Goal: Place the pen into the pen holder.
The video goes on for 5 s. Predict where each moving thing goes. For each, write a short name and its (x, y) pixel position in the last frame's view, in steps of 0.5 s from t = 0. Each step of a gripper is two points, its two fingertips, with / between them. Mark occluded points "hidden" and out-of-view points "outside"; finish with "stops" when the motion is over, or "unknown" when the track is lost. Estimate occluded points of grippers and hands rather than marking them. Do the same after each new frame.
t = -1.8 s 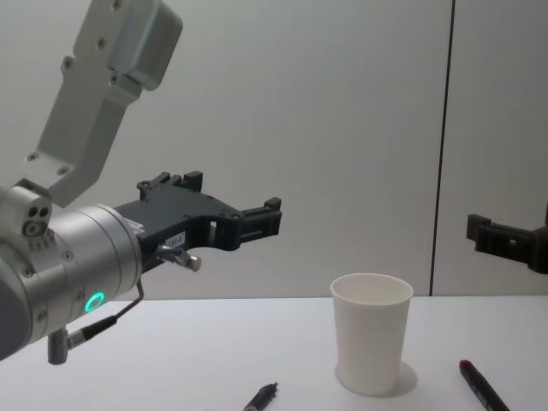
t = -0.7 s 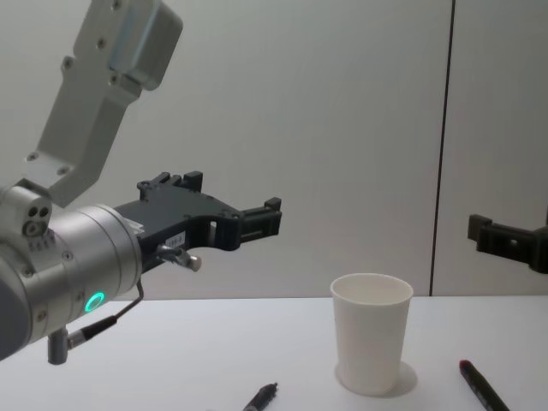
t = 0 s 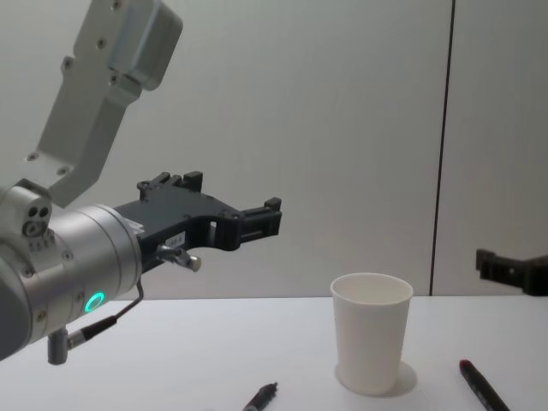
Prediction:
black marker with red ends: (492, 399) (492, 399) (492, 399) (492, 399) (492, 399) (492, 399) (492, 399) (494, 400) (499, 388) (502, 347) (497, 287)
right gripper: (482, 259)/(546, 253) (470, 300)/(542, 294) (462, 333)/(534, 329) (460, 356)/(531, 354) (461, 373)/(531, 371) (456, 383)/(526, 381) (462, 392)/(517, 389) (480, 398)/(506, 395) (490, 388)/(506, 383) (493, 346)/(511, 338) (490, 285)/(508, 275)

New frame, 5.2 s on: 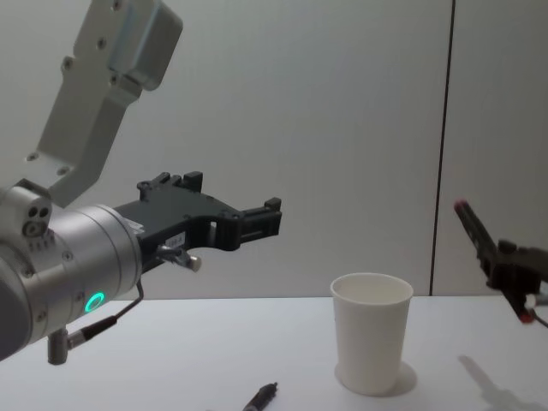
black marker with red ends: (493, 261) (463, 206) (427, 198) (393, 204) (371, 232) (359, 294) (354, 307) stops
right gripper: (488, 259)/(505, 248) (457, 202)/(476, 193) (422, 194)/(440, 186) (388, 202)/(405, 193) (363, 213)/(381, 206) (346, 214)/(376, 208) (334, 216)/(384, 207) (329, 214)/(388, 203) (333, 203)/(393, 193) (345, 188)/(406, 180) (378, 183)/(443, 179)

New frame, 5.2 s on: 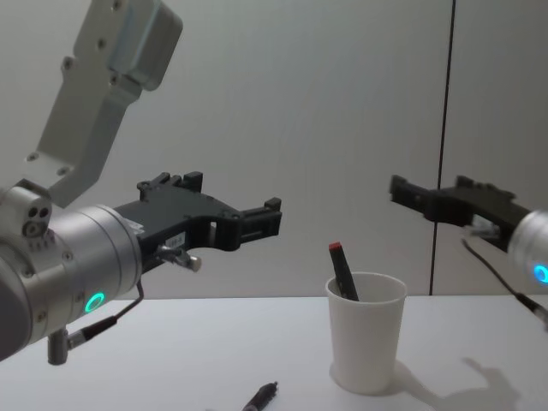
left gripper: (194, 178)/(274, 205) (194, 178)/(274, 205) (194, 178)/(274, 205) (194, 180)/(273, 206) (192, 195)/(270, 218) (189, 235)/(266, 253) (186, 291)/(263, 307) (183, 347)/(261, 360) (177, 384)/(253, 392) (170, 409)/(242, 409) outside
right gripper: (396, 184)/(463, 182) (450, 202)/(522, 207) (482, 220)/(542, 226) (500, 231)/(546, 239) (504, 234)/(546, 242) stops

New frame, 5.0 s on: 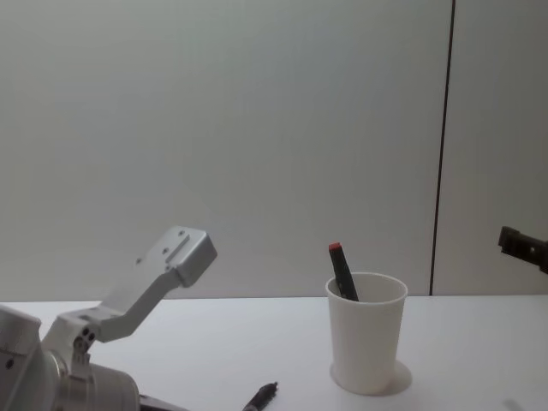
black and clear ballpoint pen: (256, 403) (252, 404) (239, 396) (221, 344) (230, 272) (264, 205) (313, 163) (350, 148) (364, 143) (367, 141) (369, 140)
left gripper: outside outside outside (204, 348)/(218, 355) (210, 280)/(224, 287) (239, 219)/(255, 228) (283, 180)/(300, 189) (318, 165)/(333, 176) (330, 161)/(346, 173) (334, 160)/(349, 172) (336, 159)/(351, 172)
right gripper: (505, 235)/(546, 243) (505, 235)/(546, 243) (505, 235)/(546, 243) (505, 235)/(546, 243) (505, 235)/(546, 243) (505, 235)/(546, 243) (505, 235)/(546, 243) (500, 234)/(546, 241) (481, 226)/(542, 232) (449, 202)/(514, 213) (414, 168)/(473, 190)

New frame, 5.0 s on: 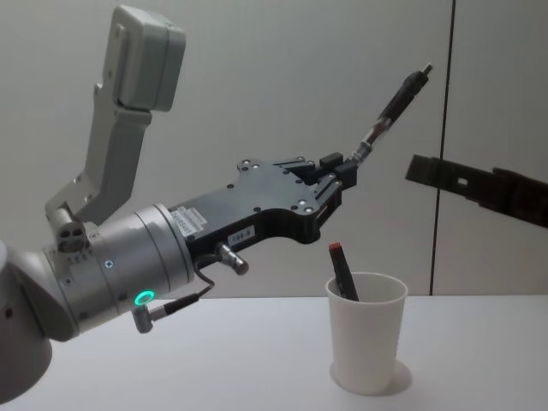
black and clear ballpoint pen: (369, 140) (369, 140) (369, 140) (369, 140) (369, 140) (380, 144) (389, 150) (402, 155) (429, 166) (442, 188) (425, 220)
left gripper: (336, 159)/(351, 172) (336, 159)/(351, 172) (336, 159)/(351, 172) (336, 159)/(351, 172) (336, 159)/(351, 172) (335, 159)/(354, 173) (325, 154)/(369, 180) (317, 150)/(379, 187) stops
right gripper: (414, 168)/(473, 190) (391, 140)/(452, 167) (380, 109)/(439, 144) (374, 89)/(424, 124) (382, 87)/(411, 110) (396, 87)/(412, 100) (400, 84)/(416, 96) (411, 81)/(427, 93) (437, 94)/(451, 102) (447, 121)/(461, 127) (431, 141)/(448, 143)

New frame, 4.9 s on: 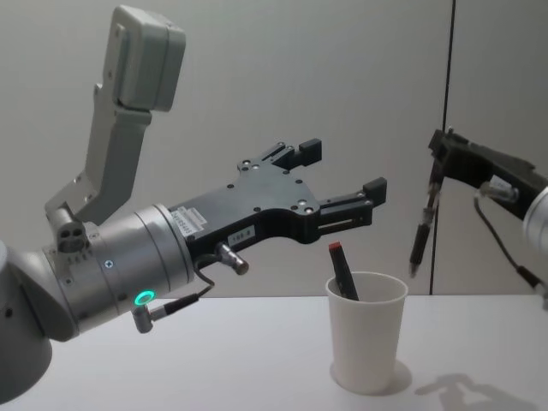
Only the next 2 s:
black and clear ballpoint pen: (432, 202) (394, 290) (380, 310) (373, 313) (366, 317)
right gripper: (436, 140)/(450, 141) (414, 148)/(440, 152) (402, 151)/(441, 157) (392, 153)/(445, 161) (383, 155)/(450, 164)

